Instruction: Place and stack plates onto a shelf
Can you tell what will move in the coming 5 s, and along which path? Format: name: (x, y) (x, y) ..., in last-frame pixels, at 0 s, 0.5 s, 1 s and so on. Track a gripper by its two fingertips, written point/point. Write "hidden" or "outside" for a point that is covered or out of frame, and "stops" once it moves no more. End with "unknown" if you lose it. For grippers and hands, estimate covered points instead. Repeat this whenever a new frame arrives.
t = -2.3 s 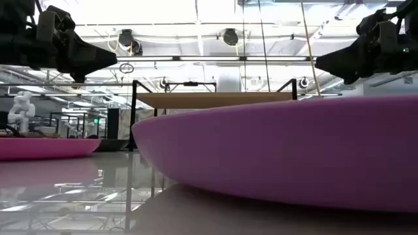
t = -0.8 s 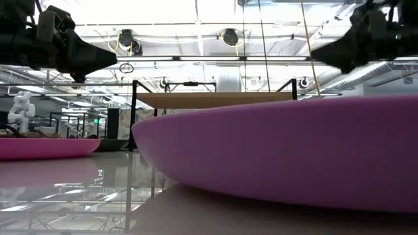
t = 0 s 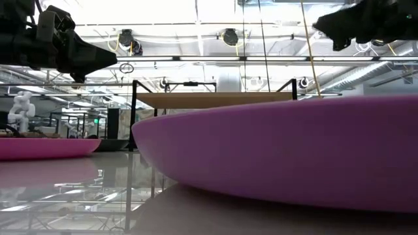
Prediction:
black plate: hidden hidden hidden hidden hidden (302, 65) (284, 69) (261, 73) (245, 79) (253, 86) (253, 86)
robot's right gripper: (315, 27)/(310, 32) (321, 91)/(318, 93) (327, 134)/(328, 132) (331, 150)/(333, 147) (326, 137)/(326, 137) (298, 72)/(298, 72) (248, 45)/(248, 45) (236, 70)/(236, 70) (238, 74)/(238, 74) (236, 70)/(237, 70) (245, 8)/(246, 10)

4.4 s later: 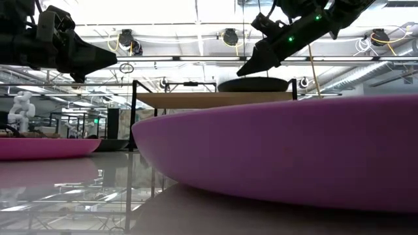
robot's left gripper: (117, 61)/(116, 57) (117, 61)/(116, 57) (117, 61)/(116, 57) (117, 61)/(116, 57) (117, 61)/(116, 57) (117, 61)/(116, 57) (117, 50)/(116, 47) (112, 23)/(111, 17) (112, 24)/(112, 19) (115, 35)/(115, 32) (115, 28)/(114, 25)
robot's right gripper: (237, 74)/(239, 74) (240, 13)/(241, 15) (277, 36)/(275, 40) (307, 26)/(303, 33) (315, 6)/(310, 14) (315, 7)/(309, 15) (315, 8)/(309, 15) (311, 12)/(306, 19) (310, 22)/(305, 29) (304, 38)/(301, 44) (301, 36)/(299, 42)

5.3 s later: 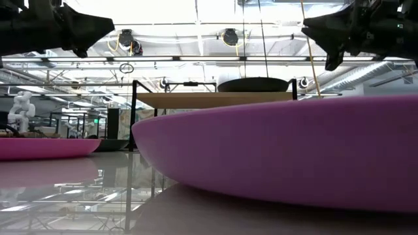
beige plate: hidden hidden hidden hidden hidden hidden hidden hidden hidden (226, 19) (237, 32)
robot's left gripper: (115, 26)/(114, 23) (137, 33)/(135, 31) (176, 36)/(174, 33) (188, 23)/(187, 18) (190, 1)/outside (201, 96)/(196, 99) (201, 121)/(194, 126) (190, 145)/(182, 150) (196, 144)/(195, 144) (209, 46)/(209, 46) (225, 37)/(225, 37)

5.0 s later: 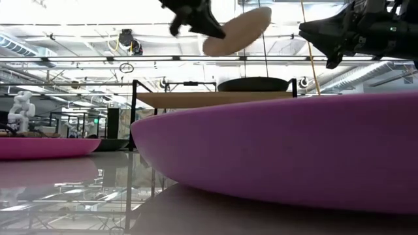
beige plate: (237, 32) (247, 72) (250, 76) (249, 82) stops
robot's left gripper: (225, 37)/(225, 37) (236, 72)/(235, 73) (235, 67)/(234, 72) (226, 19)/(229, 20) (208, 9)/(211, 3) (191, 11)/(193, 1) (191, 11)/outside (192, 18)/(194, 7) (200, 31)/(202, 22) (210, 37)/(213, 30) (220, 39)/(223, 32)
robot's right gripper: (299, 28)/(298, 34) (299, 29)/(297, 34) (299, 29)/(297, 35) (298, 35)/(296, 40) (297, 44)/(295, 50) (296, 55)/(295, 60) stops

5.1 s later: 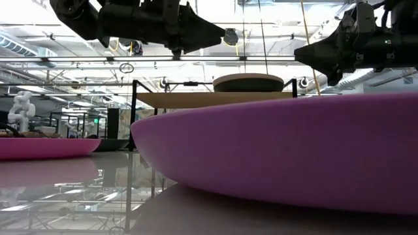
robot's left gripper: (220, 39)/(223, 33) (220, 40)/(223, 34) (182, 8)/(185, 1) (162, 26)/(167, 23) (158, 25)/(163, 19) (159, 32)/(164, 24) (159, 32)/(164, 24) (159, 34)/(164, 27) (159, 34)/(164, 27) (159, 34)/(164, 27) (159, 37)/(164, 30)
robot's right gripper: (294, 54)/(293, 58) (281, 65)/(280, 68) (306, 90)/(305, 93) (331, 107)/(330, 109) (329, 119)/(330, 120) (345, 141)/(347, 141) (344, 142)/(347, 142) (351, 155)/(355, 156) (336, 148)/(338, 149) (326, 141)/(326, 141) (303, 114)/(303, 114)

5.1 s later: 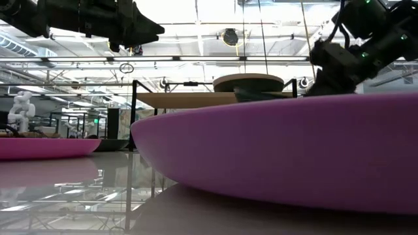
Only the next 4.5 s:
dark teal plate: (277, 108) (257, 34) (250, 57) (246, 72) (246, 77) stops
robot's left gripper: (159, 37)/(164, 30) (159, 35)/(164, 28) (157, 24)/(163, 15) (157, 21)/(162, 12) (159, 25)/(163, 16) (164, 5)/outside (160, 34)/(160, 26) (110, 105)/(113, 107) (100, 127)/(105, 134) (99, 143)/(105, 150)
robot's right gripper: (297, 107)/(297, 107) (273, 49)/(273, 49) (269, 54)/(269, 54) (264, 82)/(265, 82) (256, 35)/(258, 43) (277, 5)/(272, 16) (289, 27)/(285, 37) (290, 30)/(285, 40) (290, 33)/(285, 43) (290, 38)/(286, 48)

